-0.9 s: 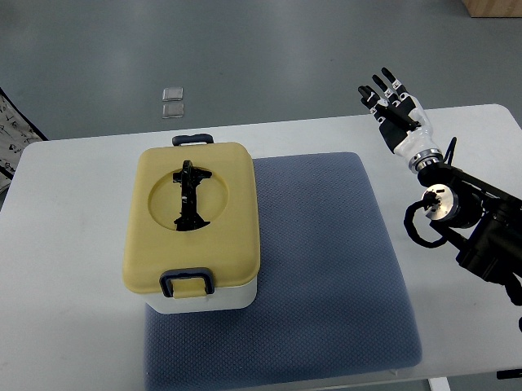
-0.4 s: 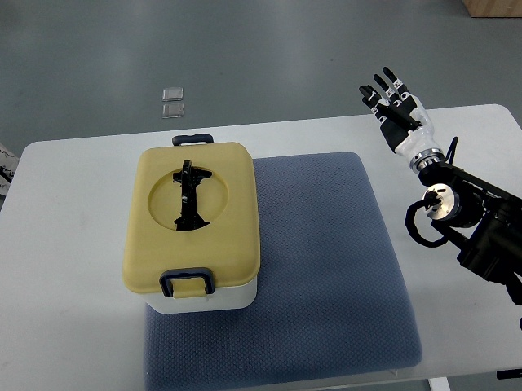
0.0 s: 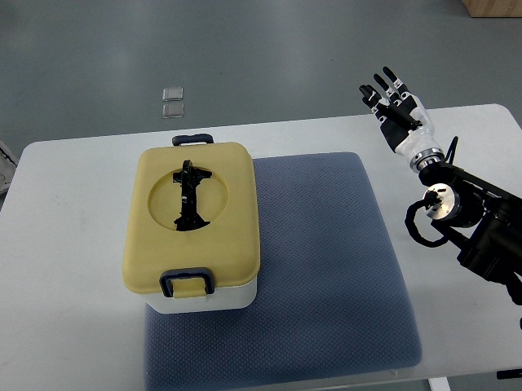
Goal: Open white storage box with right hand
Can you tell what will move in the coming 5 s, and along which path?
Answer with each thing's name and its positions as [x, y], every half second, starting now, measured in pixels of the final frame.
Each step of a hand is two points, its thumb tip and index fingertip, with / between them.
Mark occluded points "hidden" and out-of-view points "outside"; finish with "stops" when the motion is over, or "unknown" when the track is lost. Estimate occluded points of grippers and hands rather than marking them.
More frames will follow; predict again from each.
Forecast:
right robot hand: [363, 99]/[385, 68] [368, 97]/[390, 66] [373, 91]/[396, 60] [361, 71]/[381, 39] [339, 42]/[352, 10] [300, 85]/[283, 61] [257, 145]/[204, 132] [220, 195]/[143, 191] [212, 198]/[154, 198] [204, 201]/[166, 206] [198, 199]/[173, 207]

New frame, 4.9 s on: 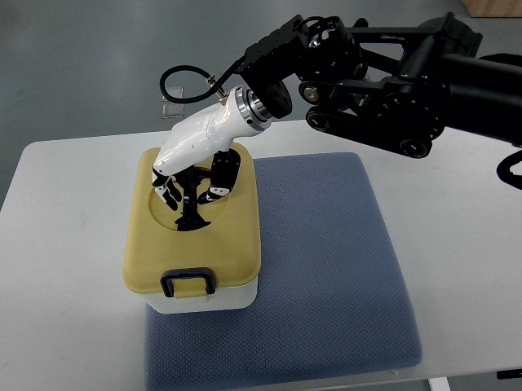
yellow box lid with black handle: [193, 217] [193, 212] [198, 197] [243, 116] [333, 100] [352, 157] [332, 189] [327, 199] [322, 209] [320, 213] [320, 213]
right robot hand: [200, 201]/[175, 209] [194, 193]/[169, 202] [194, 175]/[169, 185] [248, 85]/[222, 87] [346, 75]/[323, 74] [362, 137]/[340, 135] [339, 170]/[315, 166] [333, 182]/[298, 161] [327, 193]/[280, 156] [339, 165]/[306, 122] [365, 102]/[370, 63]

